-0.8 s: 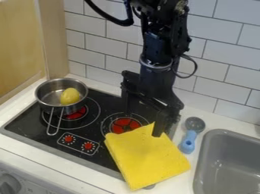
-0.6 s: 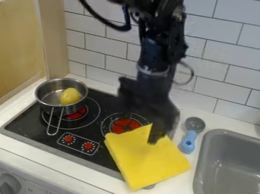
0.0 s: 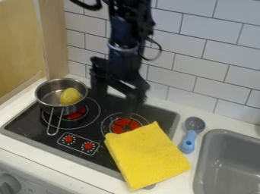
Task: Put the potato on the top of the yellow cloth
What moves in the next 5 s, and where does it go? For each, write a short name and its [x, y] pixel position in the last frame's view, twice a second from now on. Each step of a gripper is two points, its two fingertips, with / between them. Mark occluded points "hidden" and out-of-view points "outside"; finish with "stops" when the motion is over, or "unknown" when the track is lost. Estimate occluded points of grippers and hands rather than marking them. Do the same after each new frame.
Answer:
yellow potato: [70, 97] [70, 97] [70, 97] [65, 96] [59, 94] [58, 93] [59, 89] [63, 77] [84, 72] [109, 94] [134, 116]
black robot gripper: [98, 100]/[127, 117] [65, 80]/[96, 91] [47, 80]/[78, 92] [40, 86]/[69, 98] [41, 94]/[70, 103] [44, 96]/[69, 103] [46, 93]/[67, 99] [50, 80]/[71, 88] [70, 74]/[91, 85] [95, 96]/[115, 109] [119, 118]/[139, 132]

